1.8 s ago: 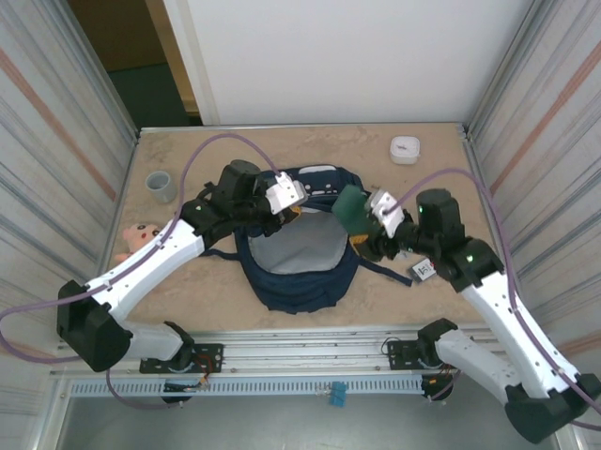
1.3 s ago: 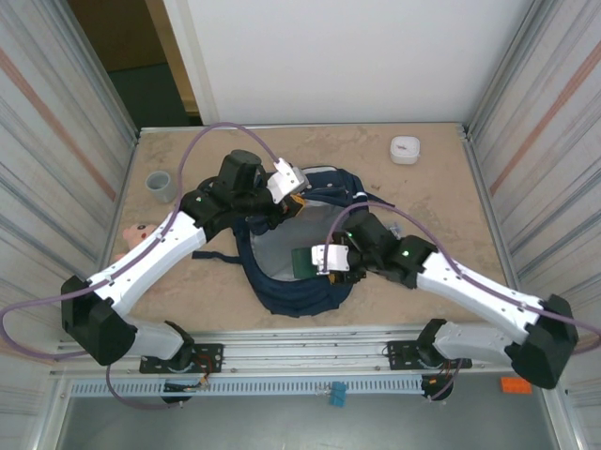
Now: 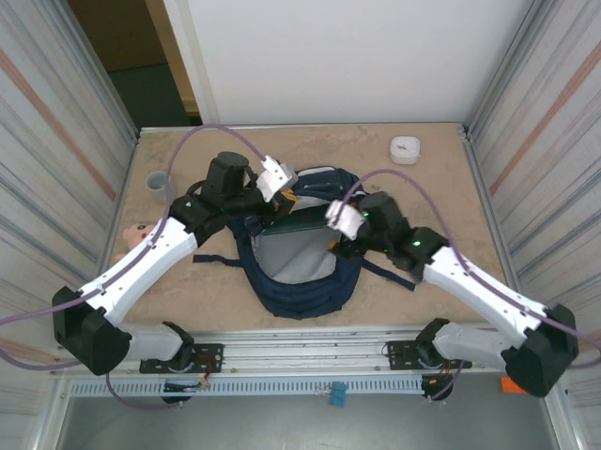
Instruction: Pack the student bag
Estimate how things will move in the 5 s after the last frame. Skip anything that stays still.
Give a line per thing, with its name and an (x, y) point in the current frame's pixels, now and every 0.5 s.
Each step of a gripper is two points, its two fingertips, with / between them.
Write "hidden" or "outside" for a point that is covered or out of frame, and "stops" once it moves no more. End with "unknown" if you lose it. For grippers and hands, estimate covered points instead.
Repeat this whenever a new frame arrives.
clear plastic stationery case: hidden (398, 241) (399, 241) (404, 240) (381, 214) (362, 195) hidden (290, 239) hidden hidden hidden
robot's left gripper: (297, 197)/(298, 199) (294, 199)/(295, 201) (292, 197)/(293, 199) (292, 197)/(294, 199) (291, 195)/(293, 197) (283, 188)/(285, 190) (287, 191)/(288, 193) (287, 191)/(288, 193) (306, 225)/(307, 228) (312, 260)/(311, 278) (238, 205)/(256, 225)
robot's right gripper: (331, 240)/(345, 213) (399, 221)/(422, 220) (389, 229)/(413, 231) (392, 237)/(408, 237) (398, 218)/(411, 218) (320, 251)/(324, 236) (299, 255)/(297, 239) (299, 249)/(297, 228) (336, 235)/(348, 216) (342, 245)/(355, 230) (298, 269)/(301, 245)

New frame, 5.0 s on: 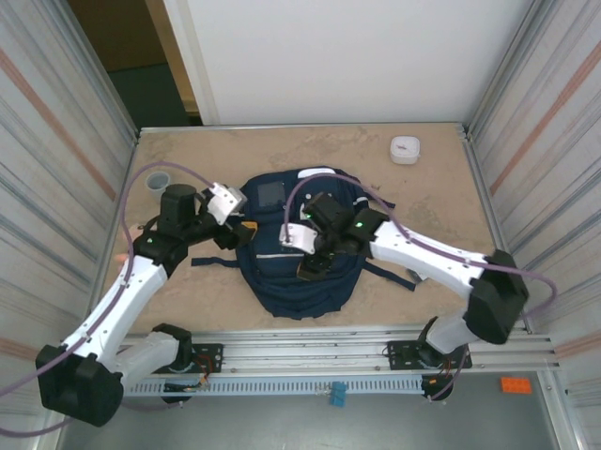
robot's left gripper: (239, 205)/(256, 225) (218, 217)/(237, 232) (225, 217)/(242, 233) (236, 226)/(245, 245) (245, 219)/(249, 237) (253, 233)/(253, 234) (261, 264)/(261, 265) (256, 261)/(257, 262) (258, 258)/(258, 258) (260, 258)/(261, 259) (280, 278)/(282, 281)
robot's right gripper: (298, 269)/(302, 245) (296, 285)/(293, 262) (303, 289)/(300, 269) (306, 260)/(306, 260) (311, 245)/(311, 245) (313, 240)/(313, 240) (309, 240)/(309, 240) (312, 236)/(327, 235) (302, 261)/(316, 275) (304, 257)/(306, 261) (301, 253)/(301, 254)

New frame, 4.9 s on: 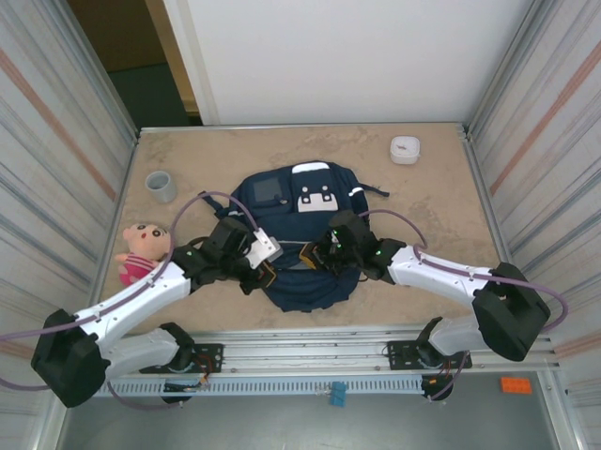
navy blue backpack: (301, 233) (309, 231) (315, 229) (316, 230) (316, 230) (316, 230) (314, 229) (304, 228) (294, 228) (286, 231) (280, 239)
robot's left gripper: (276, 276)/(276, 277) (291, 267)/(299, 290) (287, 235)/(290, 265) (299, 250)/(299, 251) (300, 252)/(300, 252) (299, 250)/(299, 251) (290, 248)/(291, 249) (253, 232)/(259, 254) (294, 252)/(295, 274) (290, 261)/(290, 263) (262, 255)/(265, 277)
robot's right gripper: (301, 255)/(302, 256) (315, 241)/(316, 242) (332, 237)/(333, 237) (339, 233)/(352, 235) (319, 263)/(335, 261) (326, 260)/(326, 260) (348, 245)/(348, 245) (304, 265)/(304, 265) (306, 263)/(306, 263) (343, 245)/(343, 245) (336, 256)/(336, 256)

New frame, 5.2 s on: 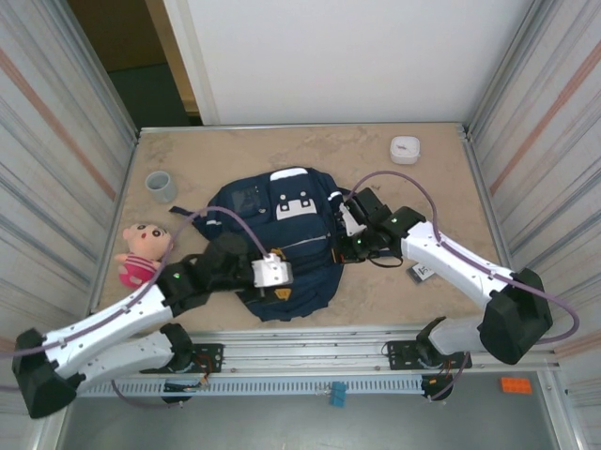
navy blue backpack: (277, 241) (279, 242) (281, 252) (283, 262) (275, 237) (268, 226) (264, 236) (261, 243) (263, 244) (266, 243) (269, 243)
robot's left gripper: (286, 261)/(289, 289) (318, 262)/(319, 263) (296, 289)/(296, 291) (286, 258)/(293, 285) (264, 260)/(285, 269) (278, 256)/(282, 258) (267, 253)/(268, 254) (253, 267)/(253, 269) (252, 267)/(252, 268) (256, 255)/(260, 270) (252, 226)/(271, 245)
robot's right gripper: (336, 256)/(336, 256) (344, 251)/(344, 251) (353, 223)/(353, 223) (350, 213)/(365, 217) (328, 266)/(342, 274) (328, 222)/(339, 230) (334, 220)/(347, 218) (319, 241)/(324, 228) (316, 234)/(316, 233) (326, 223)/(328, 216) (320, 225)/(332, 213)

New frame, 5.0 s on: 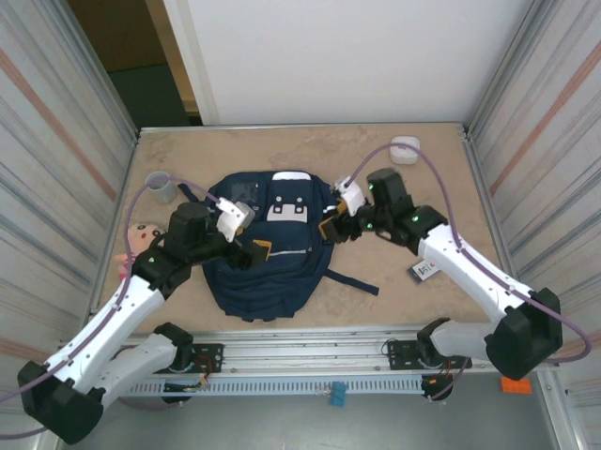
robot's left gripper: (252, 227)/(271, 246) (245, 225)/(269, 239) (243, 226)/(266, 242) (254, 239)/(262, 267) (257, 245)/(260, 274) (268, 248)/(268, 275) (269, 255)/(269, 255) (262, 262)/(262, 262) stops
robot's right gripper: (320, 224)/(333, 211) (314, 243)/(330, 238) (314, 246)/(329, 240) (302, 244)/(314, 246) (304, 248)/(304, 248) (301, 234)/(301, 234) (309, 216)/(320, 219) (320, 232)/(331, 216) (304, 250)/(304, 232) (307, 251)/(306, 240) (307, 246)/(309, 230)

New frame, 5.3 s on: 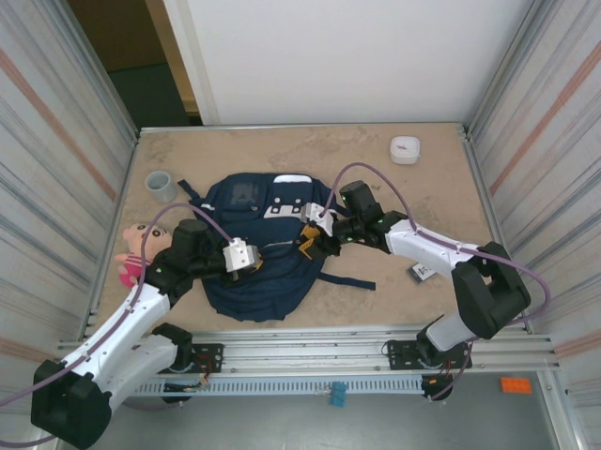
navy blue backpack: (264, 244) (267, 242) (269, 241) (271, 240) (275, 238) (276, 236) (278, 234) stops
robot's left gripper: (263, 260)/(263, 260) (263, 253)/(263, 254) (263, 251)/(264, 251) (266, 251)/(266, 252) (279, 253)/(279, 254) (277, 245)/(277, 245) (282, 243)/(282, 243) (283, 237)/(283, 238) (284, 242)/(284, 242) (285, 246)/(285, 246) (281, 242)/(287, 254)
robot's right gripper: (299, 247)/(301, 238) (306, 240)/(306, 240) (302, 253)/(308, 246) (308, 239)/(308, 239) (305, 249)/(305, 249) (314, 244)/(314, 244) (300, 252)/(300, 252) (321, 215)/(334, 220) (312, 219)/(321, 231) (304, 224)/(307, 229) (308, 230)/(308, 230)

